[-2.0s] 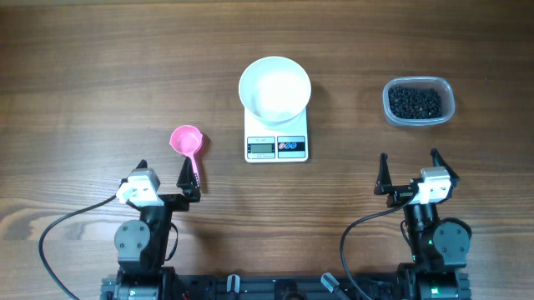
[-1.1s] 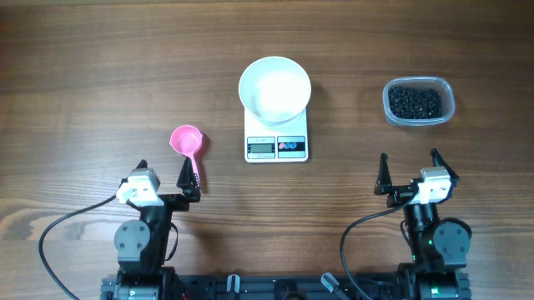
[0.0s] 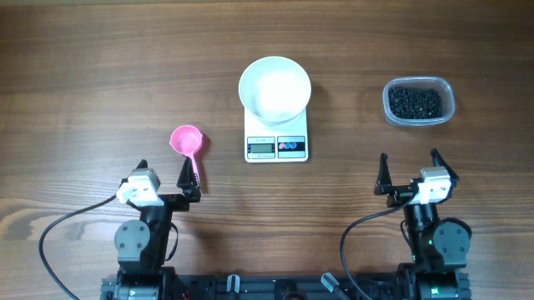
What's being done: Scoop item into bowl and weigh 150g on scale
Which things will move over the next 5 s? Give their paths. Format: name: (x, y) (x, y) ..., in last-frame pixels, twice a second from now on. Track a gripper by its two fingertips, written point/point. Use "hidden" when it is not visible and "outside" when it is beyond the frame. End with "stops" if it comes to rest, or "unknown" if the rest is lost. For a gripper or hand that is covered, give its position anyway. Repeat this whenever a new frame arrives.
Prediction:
robot's left gripper: (146, 162)/(187, 159) (146, 162)/(187, 159) (140, 162)/(182, 158) (118, 165)/(164, 153) (149, 155)/(189, 139) (154, 161)/(190, 139) (158, 155)/(184, 137) (165, 149)/(186, 136) (171, 150)/(186, 139) (173, 146)/(185, 137) (174, 149)/(183, 143)

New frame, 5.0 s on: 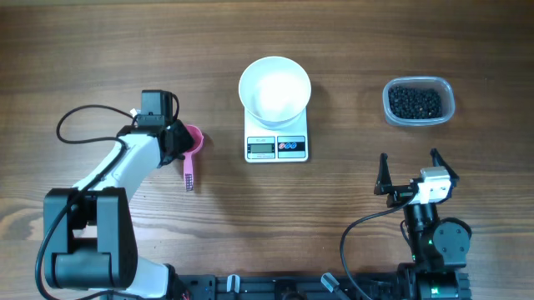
pink measuring scoop: (189, 149) (191, 147) (186, 150) (175, 151) (184, 150) (191, 150) (205, 148) (215, 149) (224, 149) (234, 150) (239, 149)
robot's left gripper: (174, 149)/(183, 143) (181, 145)/(181, 145) (162, 154)/(162, 154) (172, 161)/(172, 161) (184, 162)/(184, 162) (189, 162)/(189, 161) (203, 160)/(203, 159) (207, 161)/(207, 161) (216, 164)/(215, 164) (232, 164)/(232, 164) (236, 158)/(236, 158)
robot's right gripper: (383, 154)/(431, 150) (383, 154)/(431, 150) (383, 154)/(431, 150) (370, 157)/(394, 156) (367, 160)/(349, 179) (341, 184)/(343, 183) (322, 163)/(326, 164) (282, 176)/(294, 170) (257, 176)/(274, 163) (249, 172)/(263, 165) (251, 170)/(261, 164)

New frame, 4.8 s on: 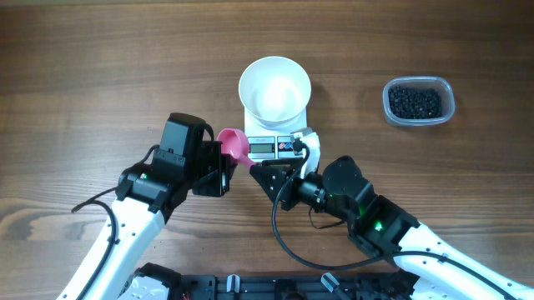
pink measuring scoop: (239, 150) (239, 147) (239, 145) (273, 132) (313, 130) (359, 162) (363, 160) (367, 157) stops
robot's left gripper: (235, 163)/(235, 162) (236, 158)/(236, 158) (238, 171)/(238, 149) (216, 167)/(221, 125) (196, 150)/(204, 140) (268, 129)/(268, 129) (297, 150)/(297, 150) (286, 144)/(286, 144) (286, 143)/(286, 143) (286, 143)/(286, 143) (280, 141)/(280, 141)
robot's right gripper: (252, 169)/(263, 163) (254, 168)/(258, 166) (257, 165)/(258, 165) (267, 159)/(268, 158) (339, 163)/(341, 163) (379, 193)/(380, 193) (383, 191)/(384, 191) stops

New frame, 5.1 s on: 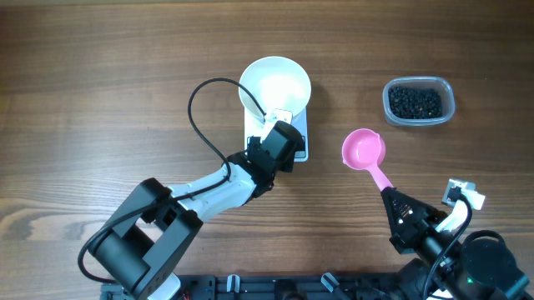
pink measuring scoop: (367, 157) (367, 157) (367, 157) (367, 157) (367, 157) (367, 157) (367, 156) (368, 152) (368, 145) (360, 139) (348, 138)
robot's left gripper: (280, 142)/(280, 142) (281, 144)/(281, 144) (282, 145)/(282, 145) (284, 144)/(284, 144) (282, 145)/(282, 145) (282, 146)/(282, 146) (281, 150)/(281, 150) (277, 145)/(277, 145) (275, 146)/(275, 146) (266, 157)/(266, 157) (269, 143)/(269, 143)
robot's right gripper: (384, 189)/(386, 190) (384, 189)/(386, 190) (384, 189)/(386, 190) (384, 189)/(386, 190) (384, 189)/(386, 190) (384, 189)/(385, 189) (384, 189)/(385, 189) (389, 186)/(390, 186) (389, 182)/(390, 182) (361, 162)/(362, 162) (352, 157)/(353, 158)

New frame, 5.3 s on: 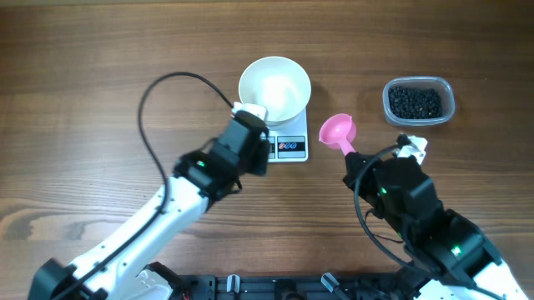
pink measuring scoop: (341, 137) (345, 130) (348, 133) (359, 140) (374, 143) stops
robot's left gripper: (255, 143)/(255, 143) (182, 100)/(196, 98) (163, 106)/(206, 95) (170, 142)/(213, 136) (164, 154)/(210, 160) (159, 152)/(206, 160) (154, 136)/(200, 159) (178, 143)/(210, 178) (174, 143)/(206, 177) (179, 139)/(210, 175) (179, 139)/(211, 175)
robot's right gripper: (349, 155)/(350, 156) (353, 141)/(354, 142) (353, 144)/(353, 145) (379, 178)/(381, 178) (382, 164)/(384, 165) stops

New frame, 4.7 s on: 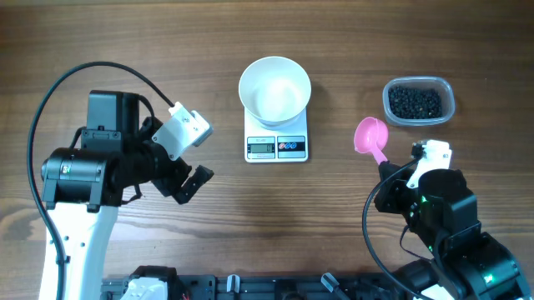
pink measuring scoop: (373, 141) (378, 140) (398, 107) hidden hidden hidden hidden hidden (422, 104) stops
robot's right gripper: (382, 165)/(384, 165) (390, 165)/(391, 165) (398, 135)/(400, 135) (434, 91)/(436, 92) (440, 88)/(442, 88) (438, 90)/(439, 90) (430, 92)/(432, 92) (428, 95)/(430, 95) (414, 102)/(415, 102) stops

